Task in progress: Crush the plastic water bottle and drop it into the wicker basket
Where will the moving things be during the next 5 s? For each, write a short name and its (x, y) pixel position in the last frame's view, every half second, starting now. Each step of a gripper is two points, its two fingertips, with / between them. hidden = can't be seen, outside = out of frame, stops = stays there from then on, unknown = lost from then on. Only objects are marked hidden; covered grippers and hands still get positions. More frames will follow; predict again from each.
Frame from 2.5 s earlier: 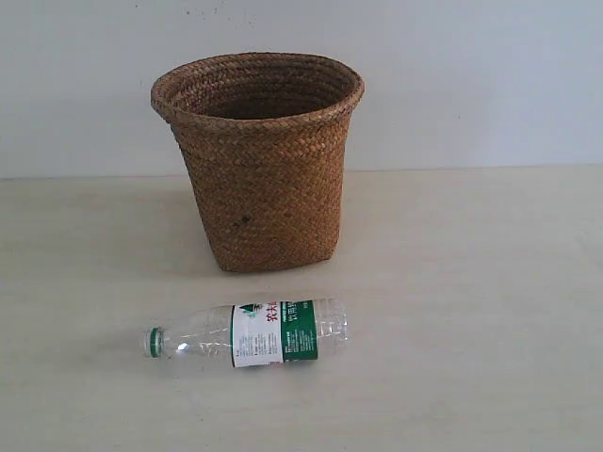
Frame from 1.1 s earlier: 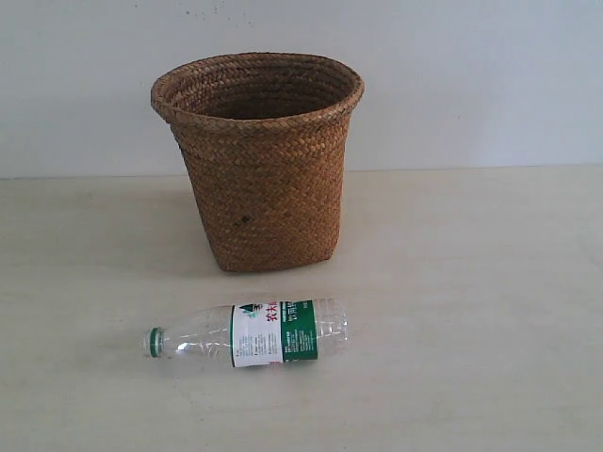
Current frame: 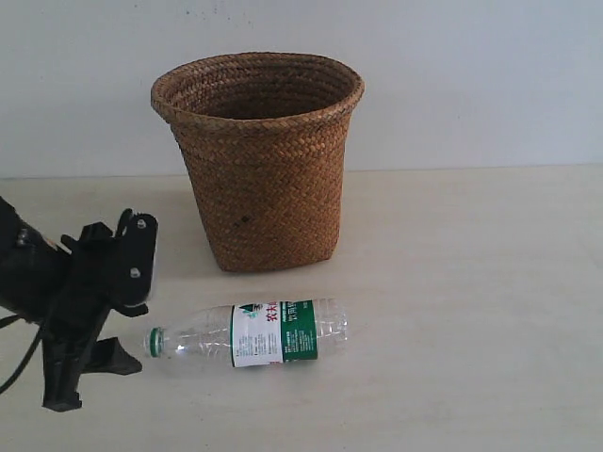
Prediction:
clear plastic water bottle: (251, 334) (251, 334) (251, 334) (251, 333) (252, 336) (253, 345) (254, 350) stops
robot's left gripper: (140, 314)/(132, 370) (156, 309)/(151, 361) (167, 311)/(163, 360) (170, 326)/(167, 357) (169, 329)/(165, 361) (167, 341)/(162, 373) (168, 345)/(163, 377) stops
robot's right gripper: outside outside outside outside outside outside outside outside (360, 211)/(360, 211) (291, 289)/(291, 289) (296, 325)/(296, 325)

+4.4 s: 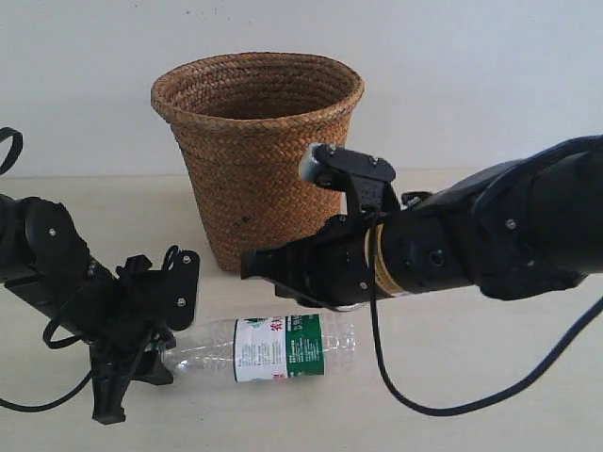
robot's right gripper: (281, 280)/(282, 280) (295, 314)/(295, 314) (292, 348)/(292, 348) (287, 362)/(287, 362) (264, 290)/(264, 290) (252, 314)/(252, 314) (250, 342)/(250, 342) (248, 355)/(248, 355) (247, 361)/(247, 361) (244, 361)/(244, 361) (236, 363)/(236, 363)

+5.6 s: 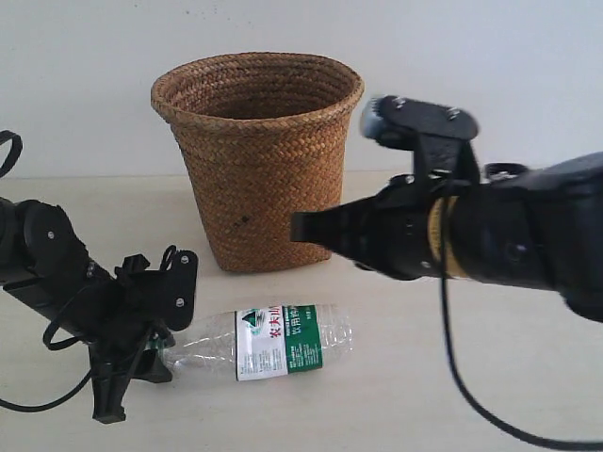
clear plastic water bottle: (254, 345) (254, 347) (256, 345) (257, 343) (258, 342) (260, 343) (264, 321) (271, 215) (289, 260) (259, 0) hidden
robot's left gripper: (169, 345)/(165, 377) (168, 349)/(164, 381) (171, 350)/(168, 382) (172, 349)/(169, 381) (173, 349)/(171, 380) (174, 348)/(171, 380) (178, 331)/(176, 363) (164, 233)/(163, 272) (169, 377)/(163, 415) outside (100, 109)/(155, 165)
robot's right gripper: (340, 228)/(340, 228) (568, 173)/(568, 173) outside outside outside outside stops

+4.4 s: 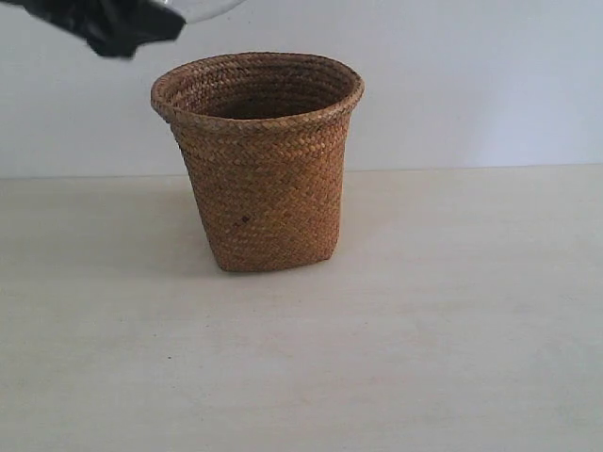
robot's left gripper: outside/(179, 8) (103, 78)/(162, 136) (168, 223)/(170, 225) (184, 296)/(186, 297) outside outside outside outside outside stops

